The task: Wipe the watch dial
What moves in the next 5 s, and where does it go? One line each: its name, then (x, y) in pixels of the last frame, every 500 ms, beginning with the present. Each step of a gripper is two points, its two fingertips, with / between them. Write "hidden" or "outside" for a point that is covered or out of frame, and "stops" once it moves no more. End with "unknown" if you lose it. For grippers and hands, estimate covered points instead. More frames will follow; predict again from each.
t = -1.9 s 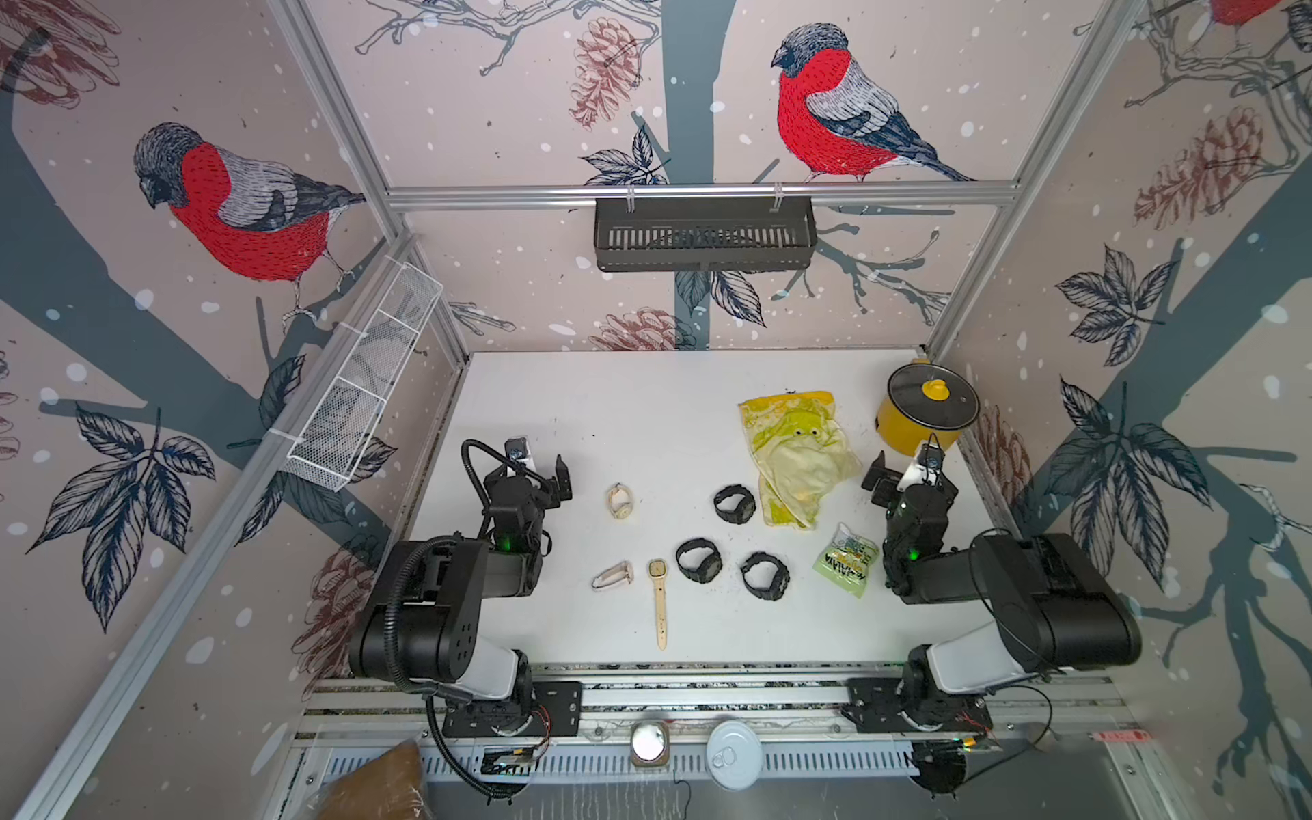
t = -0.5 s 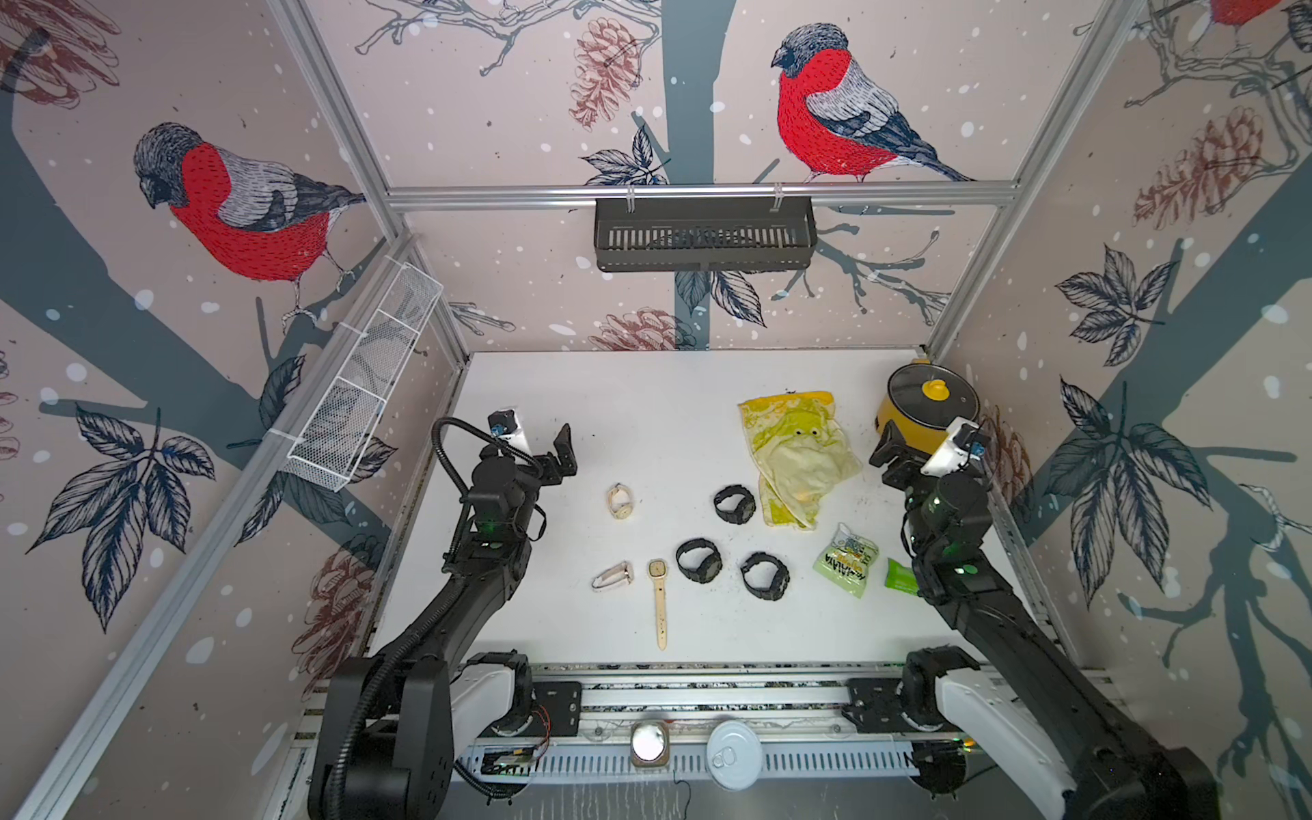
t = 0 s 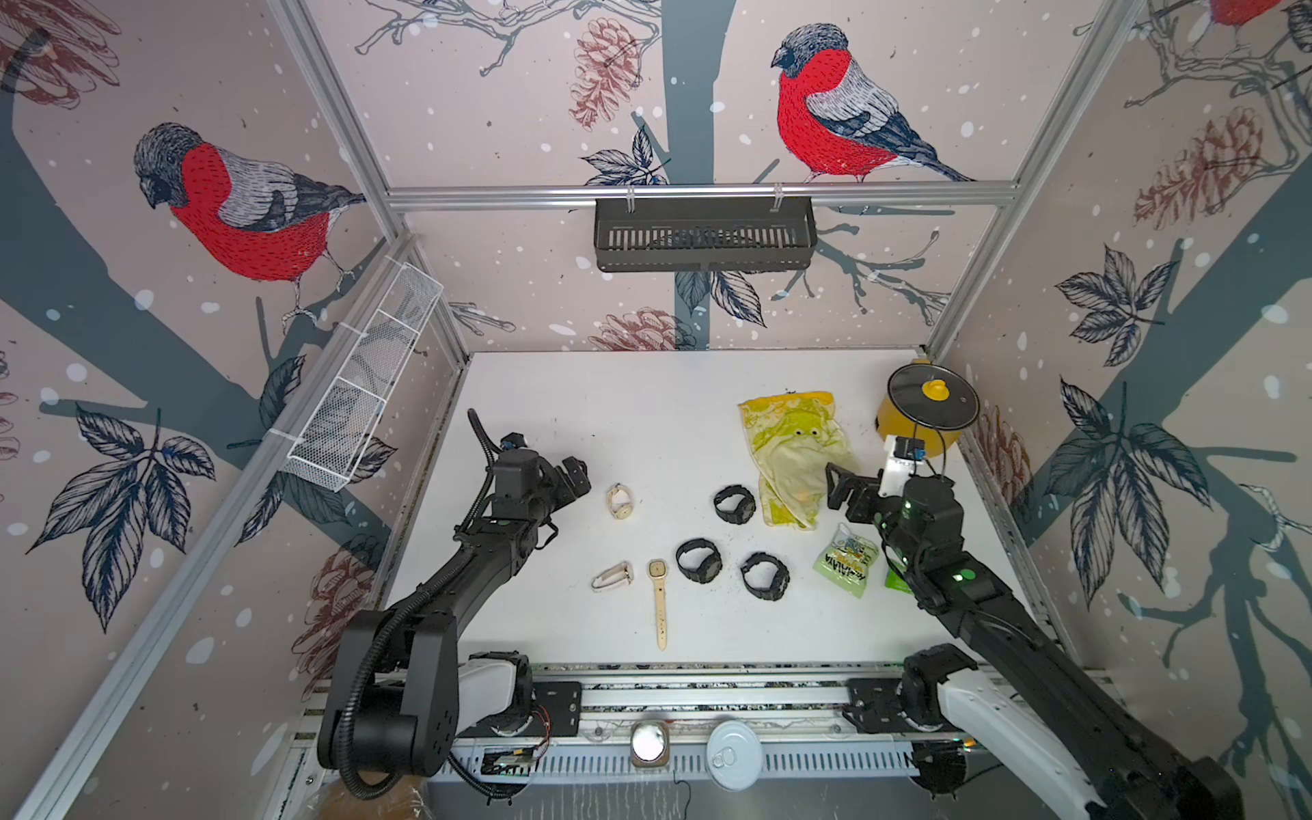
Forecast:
beige looped watch: (619, 500) (619, 500) hidden hidden hidden hidden hidden hidden (691, 502) stops
robot's left gripper: (544, 485)/(583, 464) (560, 494)/(601, 481) (584, 486)/(622, 484) (630, 485)/(645, 486) (628, 487)/(641, 487) (626, 495)/(638, 494) (634, 491)/(636, 491) (670, 460)/(671, 460) (698, 479)/(698, 479) (701, 494)/(701, 493) (700, 492)/(701, 491)
robot's right gripper: (829, 466)/(878, 472) (764, 481)/(813, 470) (700, 477)/(747, 458) (759, 473)/(811, 465) (776, 478)/(829, 473) (776, 477)/(828, 472) (772, 484)/(824, 479) (748, 495)/(793, 480) (739, 573)/(765, 515) (714, 553)/(732, 513) (692, 544)/(707, 512)

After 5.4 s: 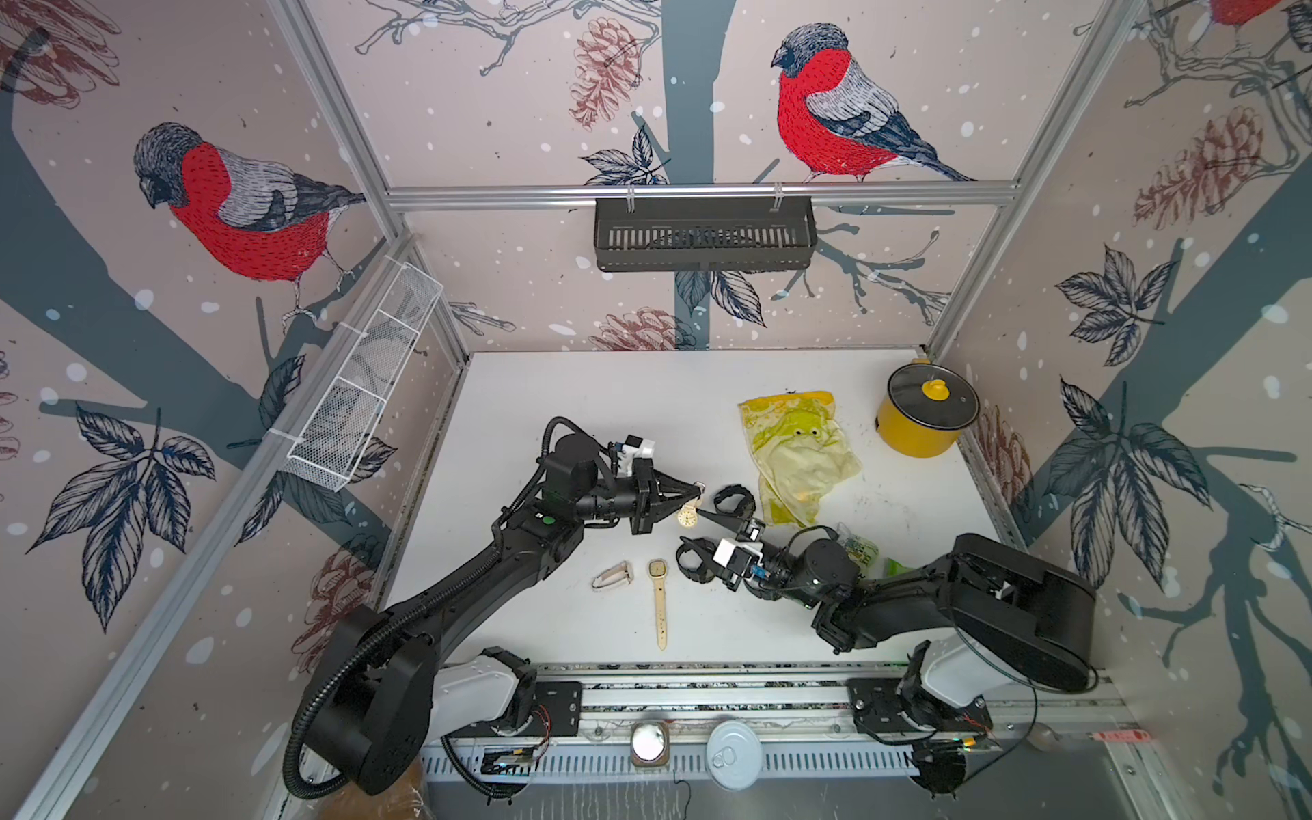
beige looped watch: (689, 510) (697, 509) (711, 510) (727, 516) (722, 526) (726, 508) (724, 525) (717, 534) (709, 538) (706, 543) (724, 579)
robot's left gripper: (699, 493)/(700, 492) (699, 491)/(699, 489) (675, 467)/(685, 454) (689, 492)/(695, 499) (704, 509)/(708, 518) (700, 517)/(701, 535) (697, 534)/(699, 585) (715, 542)/(720, 590) (710, 538)/(718, 583) (714, 548)/(718, 569) (717, 563)/(718, 571)
robot's right gripper: (682, 538)/(694, 512) (682, 529)/(685, 522) (710, 518)/(711, 515) (720, 535)/(721, 531) (715, 553)/(715, 550) (722, 526)/(723, 522) (723, 544)/(723, 540) (717, 551)/(717, 547) (711, 556)/(710, 552) (705, 558)/(704, 549) (718, 575)/(716, 547)

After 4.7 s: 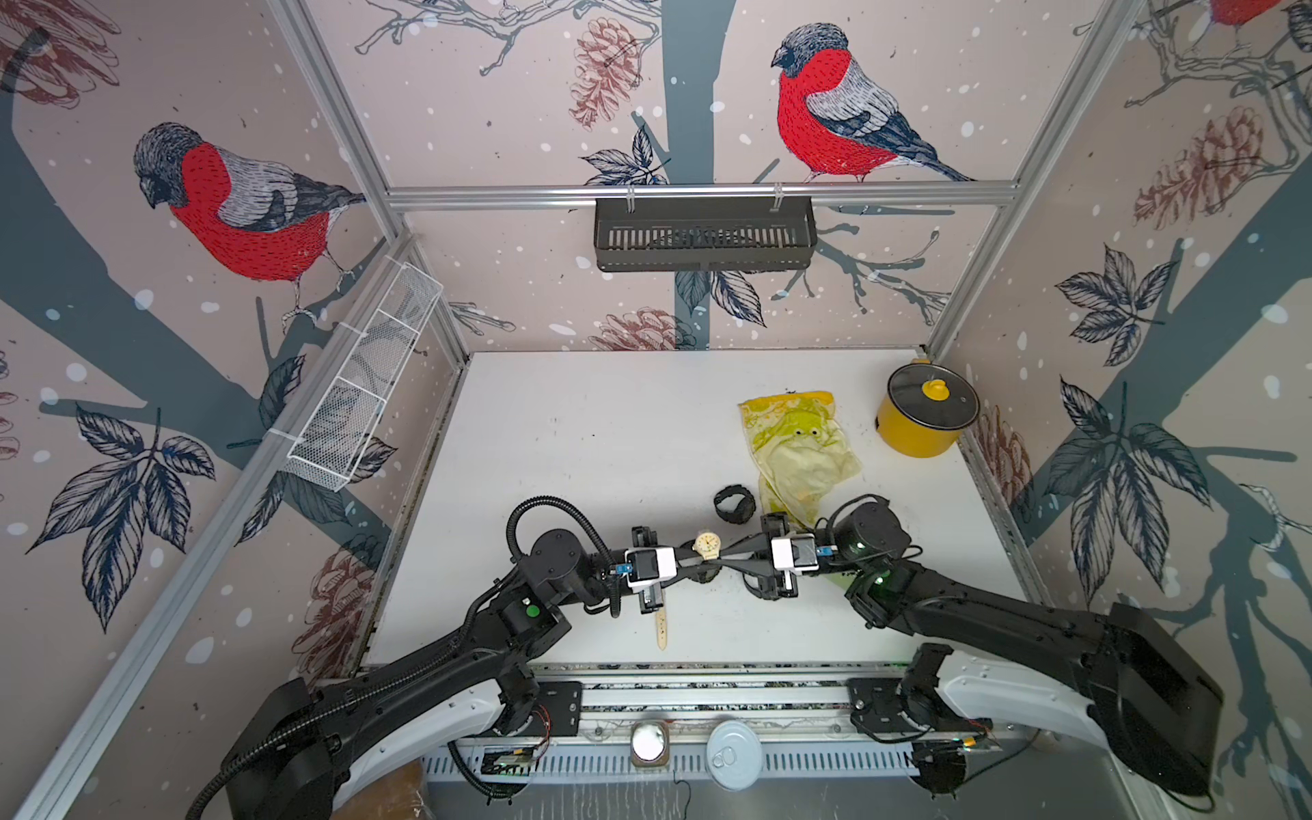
beige looped watch: (707, 545) (736, 601) (744, 614) (746, 617) (746, 617) (746, 617) (746, 617) (745, 614) (749, 552) (780, 496) (763, 504)
robot's left gripper: (717, 557)/(717, 562) (716, 563)/(716, 567) (693, 534)/(704, 565) (671, 527)/(691, 568) (616, 505)/(654, 534) (613, 508)/(650, 537) (612, 509)/(649, 538) (607, 509)/(645, 536) (620, 513)/(657, 547) (636, 491)/(668, 540) (700, 517)/(716, 568)
robot's right gripper: (707, 563)/(707, 553) (725, 571)/(724, 543) (746, 517)/(753, 493) (727, 555)/(726, 528) (731, 597)/(728, 574) (743, 603)/(741, 581) (745, 608)/(744, 585) (737, 605)/(737, 601) (739, 540)/(740, 538) (788, 475)/(789, 472) (761, 490)/(761, 488)

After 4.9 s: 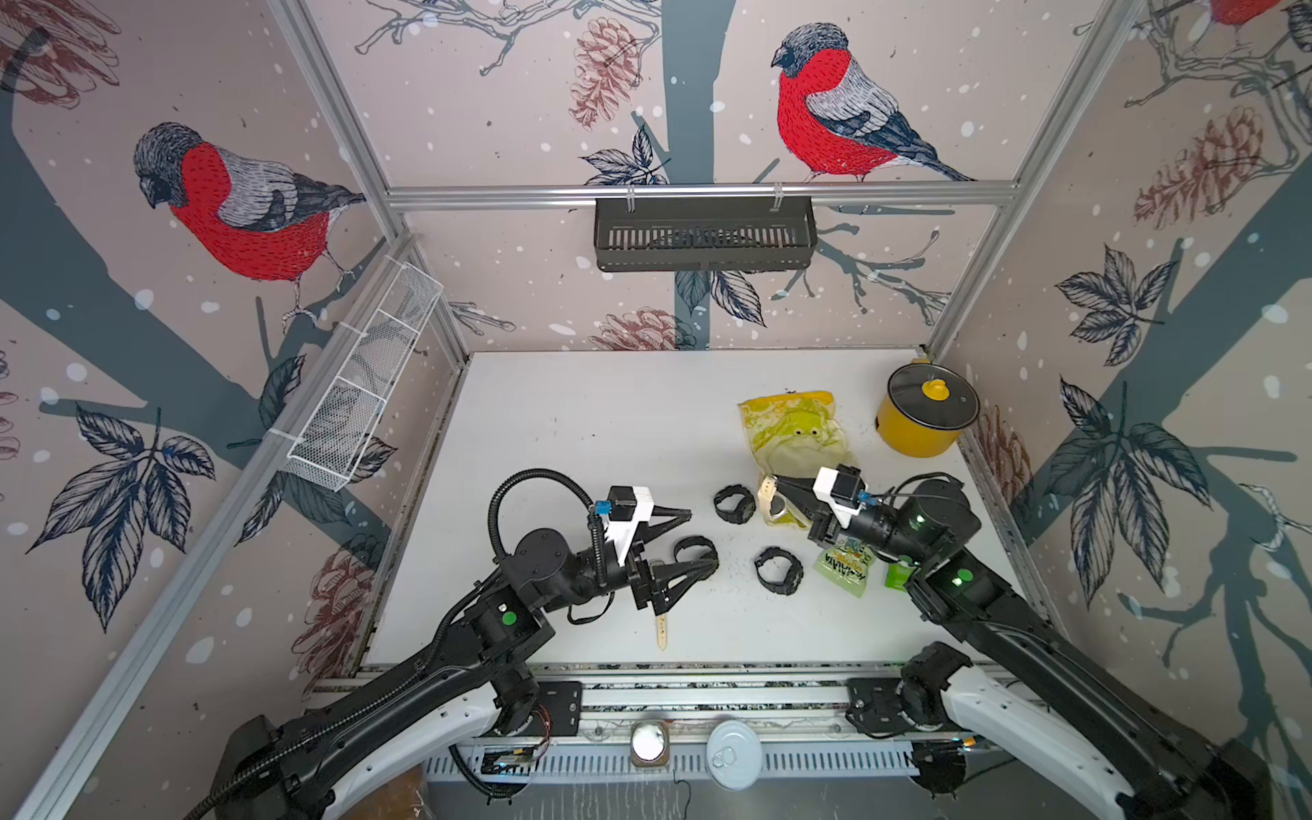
beige looped watch: (767, 498) (748, 527) (731, 525) (716, 522) (713, 521) (711, 519) (707, 513) (688, 503) (667, 493) (654, 486) (654, 488)
robot's left gripper: (691, 514)/(711, 562) (708, 526)/(719, 580) (713, 534)/(721, 583) (719, 536)/(724, 572) (722, 538)/(726, 564) (726, 543)/(727, 546) (722, 513)/(722, 514) (675, 479)/(676, 478) (670, 476)/(670, 475) (654, 472)/(654, 471) (656, 476)/(656, 474)
robot's right gripper: (769, 480)/(770, 477) (746, 512)/(746, 509) (726, 511)/(726, 508) (711, 506)/(711, 503) (707, 503)/(707, 500) (712, 500)/(712, 498) (731, 514)/(734, 495) (790, 482)/(813, 471) (791, 473)/(832, 473) (786, 458)/(830, 458) (795, 453)/(799, 454)

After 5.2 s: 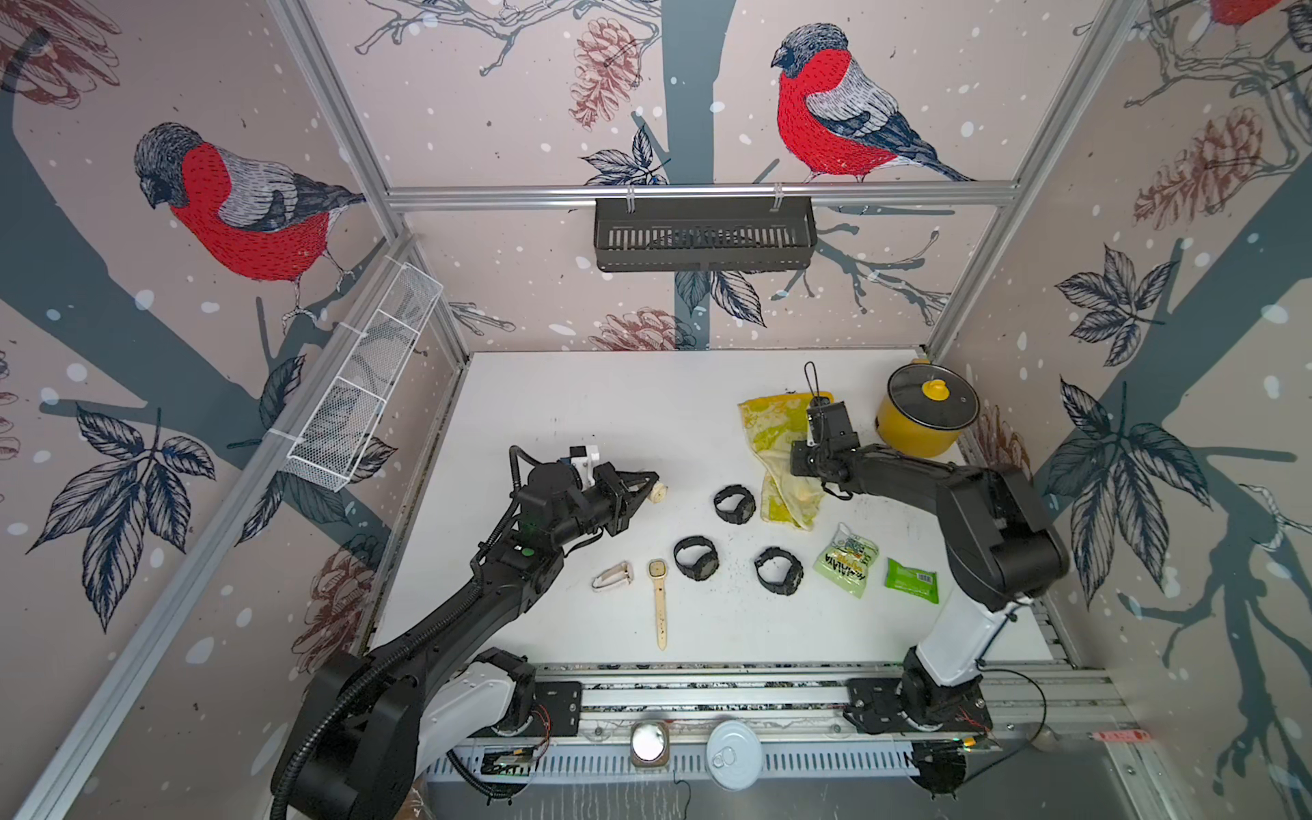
beige looped watch: (656, 490) (658, 488) (656, 480) hidden hidden hidden (649, 483) (649, 485) (654, 488) (665, 488) (692, 492)
yellow cloth: (789, 453) (765, 449) (699, 496) (658, 512) (657, 516) (661, 522) (710, 485) (772, 450) (806, 475) stops
robot's left gripper: (657, 477)/(657, 476) (656, 475)/(656, 474) (655, 465)/(655, 463) (652, 466)/(652, 465) (654, 469)/(653, 468) (652, 470)/(652, 468) (648, 469)/(648, 468) (647, 472)/(647, 470) (650, 477)/(650, 476) (661, 477)/(661, 476) (698, 481)/(698, 479)
robot's right gripper: (801, 455)/(804, 455) (774, 423)/(777, 422) (711, 469)/(713, 467) (662, 487)/(664, 484) (668, 477)/(670, 474) (671, 486)/(673, 484) (690, 483)/(693, 481) (803, 403)/(806, 403) (800, 459)/(821, 458) (793, 457)/(819, 441) (728, 538)/(740, 494)

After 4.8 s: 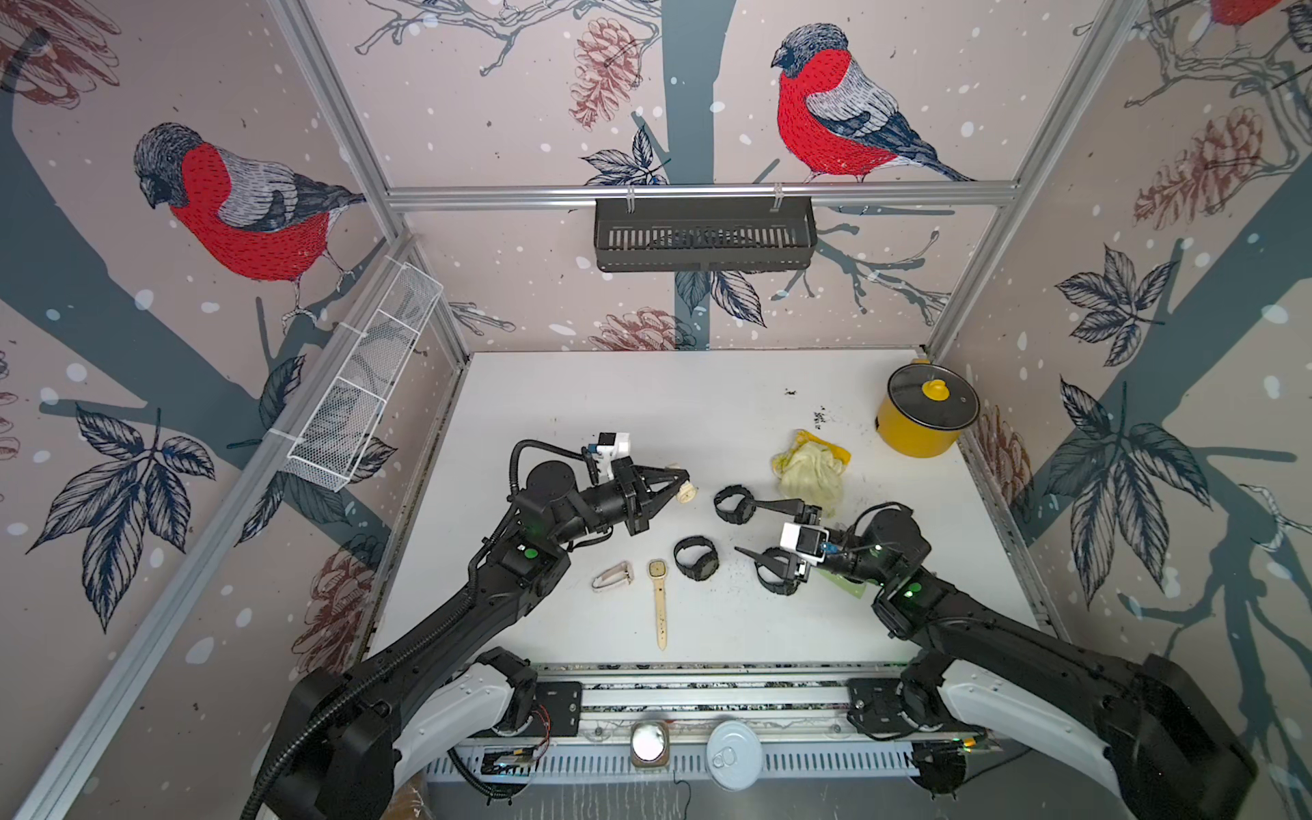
beige looped watch: (685, 490) (702, 496) (718, 508) (721, 502) (737, 496) (734, 519) (733, 537) (738, 539) (727, 538) stops
robot's left gripper: (687, 476)/(687, 475) (709, 483)/(709, 482) (724, 491)/(724, 490) (724, 490)/(724, 487) (702, 479)/(714, 486) (714, 492)/(724, 525) (720, 509)/(728, 567) (730, 545)/(735, 614) (728, 526)/(740, 584) (733, 537)/(741, 579) (722, 535)/(730, 571)
robot's right gripper: (737, 545)/(747, 502) (710, 533)/(719, 492) (703, 531)/(706, 506) (706, 519)/(707, 516) (725, 509)/(725, 506) (723, 538)/(723, 535) (727, 562)/(726, 559) (728, 560)/(727, 557) (716, 558)/(715, 555) stops

